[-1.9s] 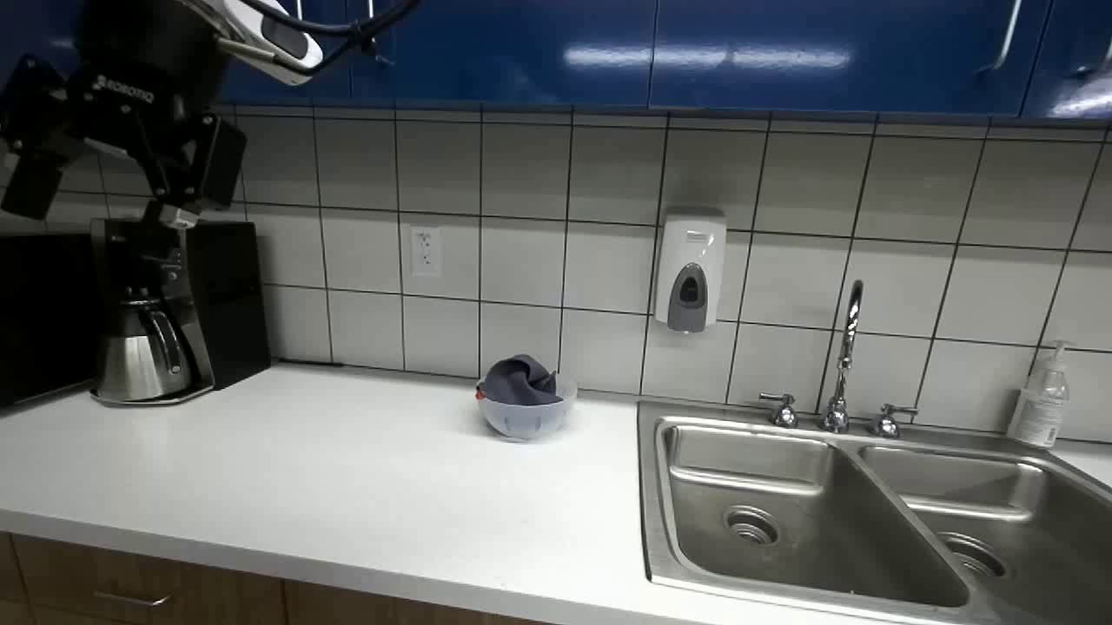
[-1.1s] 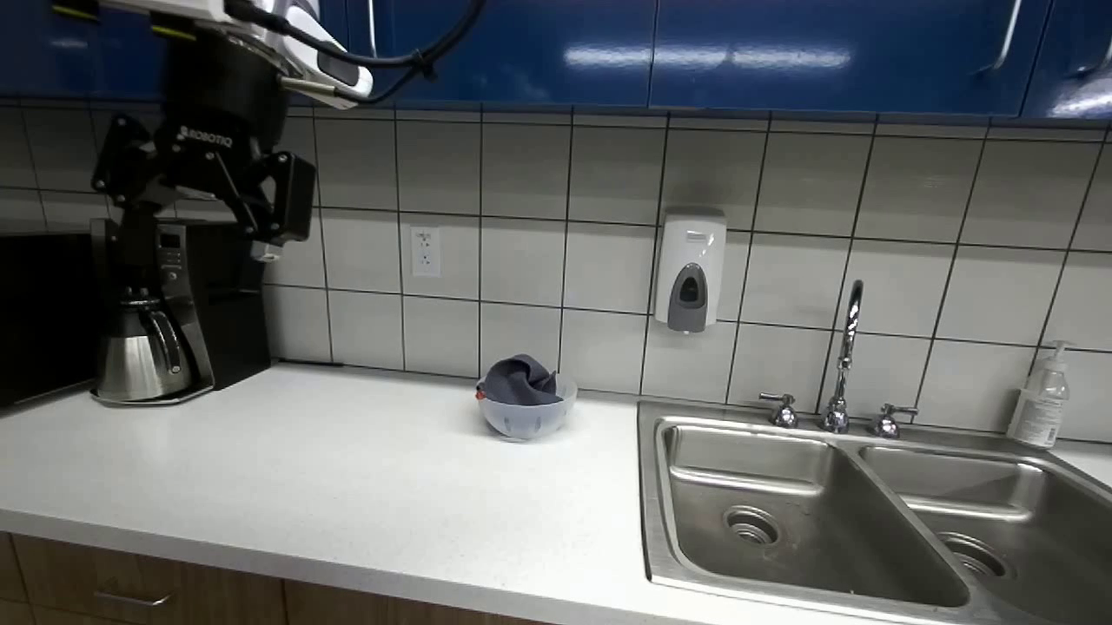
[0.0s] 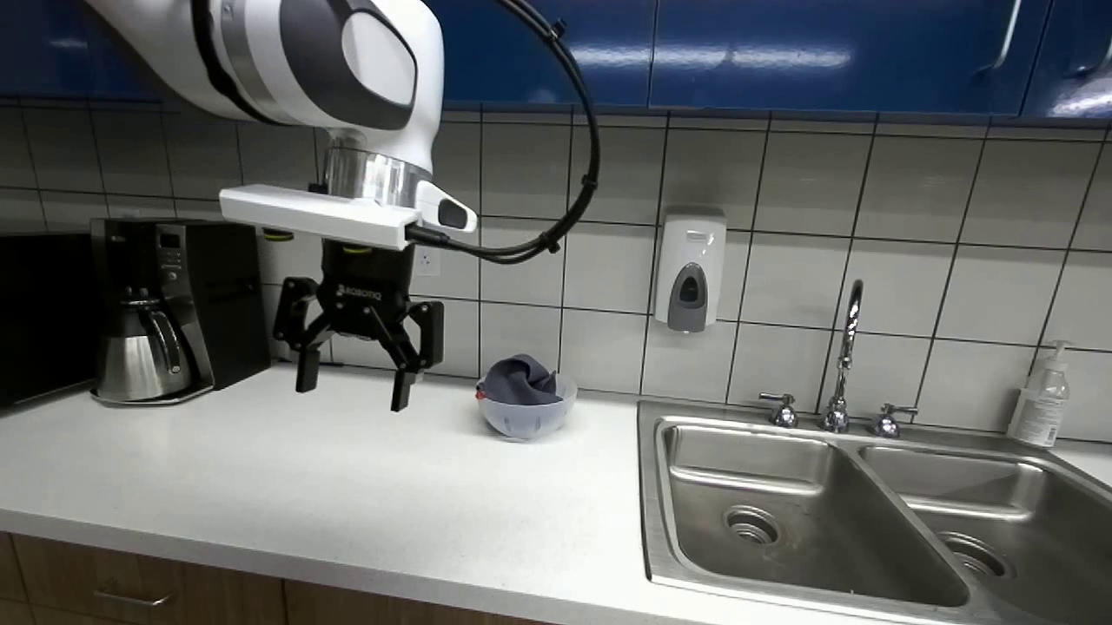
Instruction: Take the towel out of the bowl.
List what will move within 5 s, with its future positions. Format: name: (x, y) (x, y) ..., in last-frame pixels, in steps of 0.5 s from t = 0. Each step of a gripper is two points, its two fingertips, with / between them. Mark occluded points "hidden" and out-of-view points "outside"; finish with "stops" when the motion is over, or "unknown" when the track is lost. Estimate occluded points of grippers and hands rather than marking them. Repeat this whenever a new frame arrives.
gripper: (399, 407)/(311, 392) (462, 437)/(382, 426) (517, 425)/(446, 418) (537, 408)/(475, 401) (549, 392)/(492, 386) (554, 381)/(503, 373) (563, 383)/(517, 375) stops

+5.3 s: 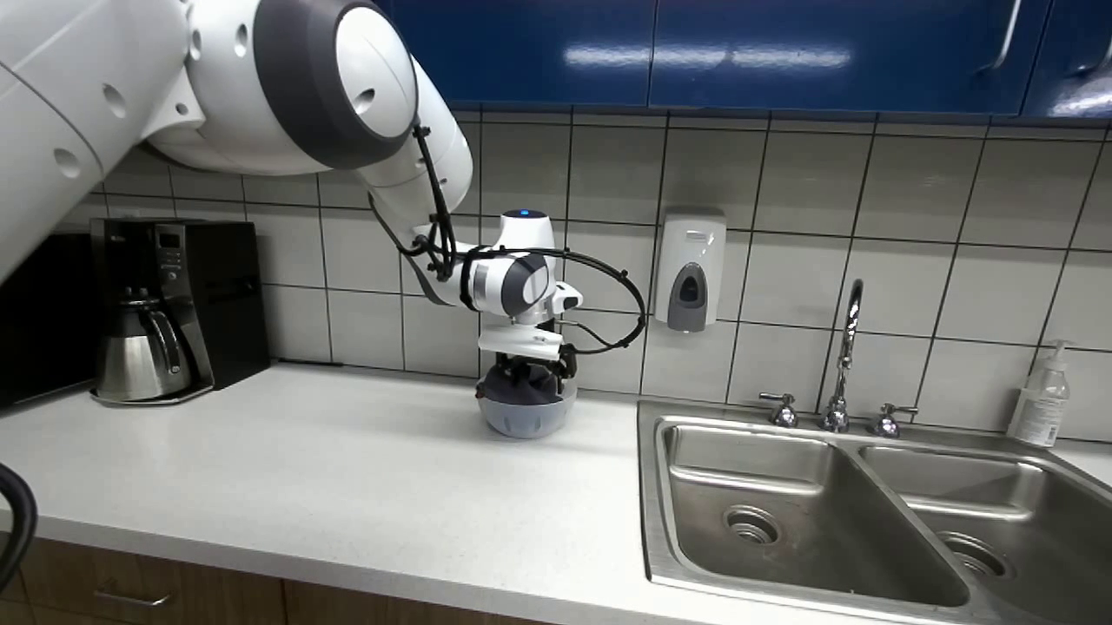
dark gray towel: (521, 394) (521, 394) (521, 398) (521, 398) (521, 395) (520, 391) (515, 386) (506, 378) (493, 368) (471, 380) (436, 404)
gripper: (559, 391)/(517, 386) (559, 393)/(521, 389) (546, 398)/(533, 396) (541, 395)/(540, 395) (535, 382)/(534, 382) (518, 369)/(517, 369) (506, 365)/(505, 365) (490, 361)/(489, 361) (477, 352)/(475, 352) (445, 342)/(444, 342) (396, 354)/(394, 354)

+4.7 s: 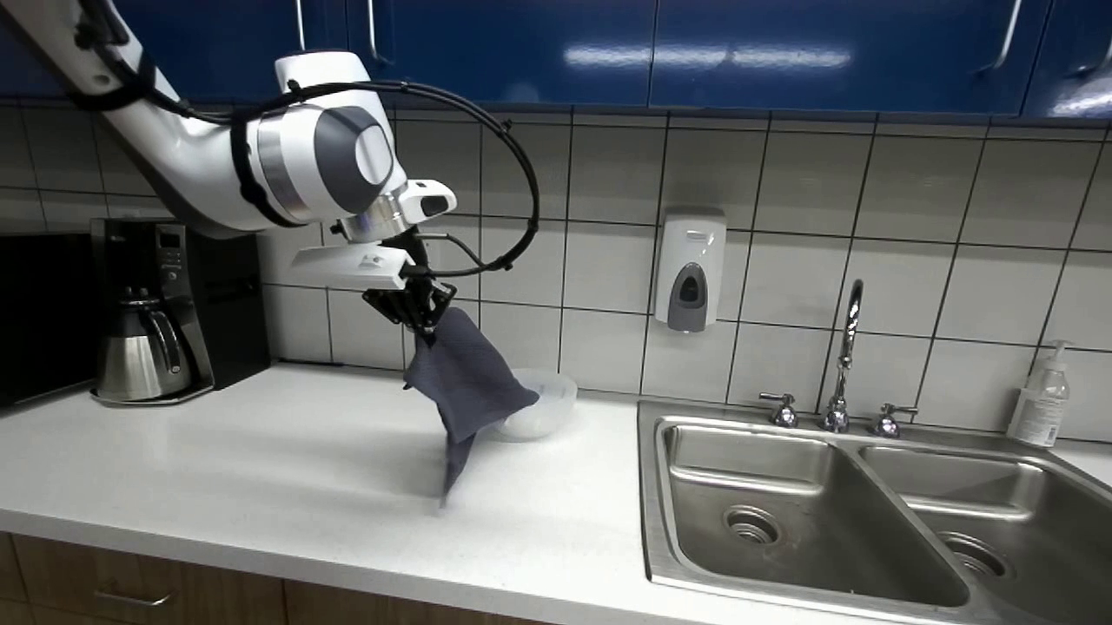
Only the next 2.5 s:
dark gray towel: (464, 385) (422, 413) (410, 440) (405, 463) (410, 473) (412, 476)
gripper: (429, 344)/(427, 344) (384, 363)/(382, 363) (369, 401)/(368, 401) (377, 429)/(376, 429) (402, 450)/(399, 449) (409, 449)/(378, 443)

